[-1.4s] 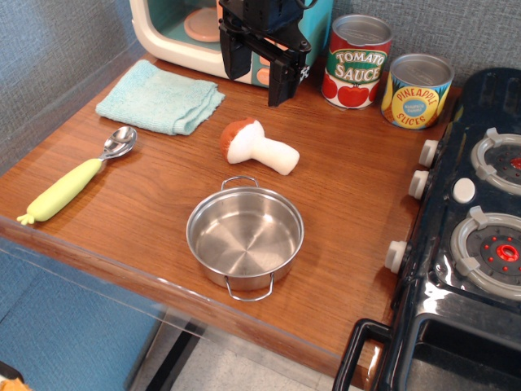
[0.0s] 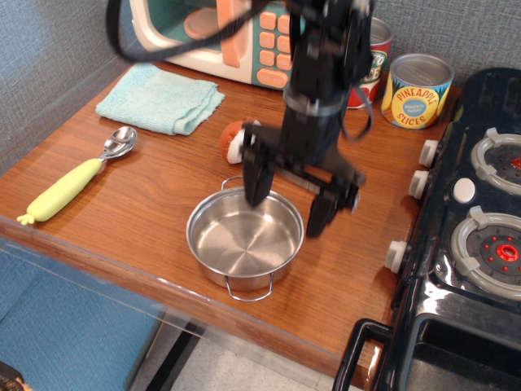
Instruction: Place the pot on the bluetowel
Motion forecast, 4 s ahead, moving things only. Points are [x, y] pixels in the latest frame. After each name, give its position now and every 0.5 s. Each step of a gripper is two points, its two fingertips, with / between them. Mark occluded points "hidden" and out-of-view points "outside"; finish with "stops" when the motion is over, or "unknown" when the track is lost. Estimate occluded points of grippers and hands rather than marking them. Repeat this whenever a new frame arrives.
small steel pot: [245, 238] [245, 238] [243, 230] [217, 191] [192, 148] [172, 108] [150, 83] [140, 87] [139, 88]
black robot gripper: [254, 204]/[313, 237] [256, 248]/[311, 280] [269, 254]/[297, 271] [254, 217]/[267, 226] [227, 171]/[239, 178] [202, 128]/[213, 134] [177, 103]/[186, 108] [164, 104]/[182, 114] [160, 83]/[200, 103]

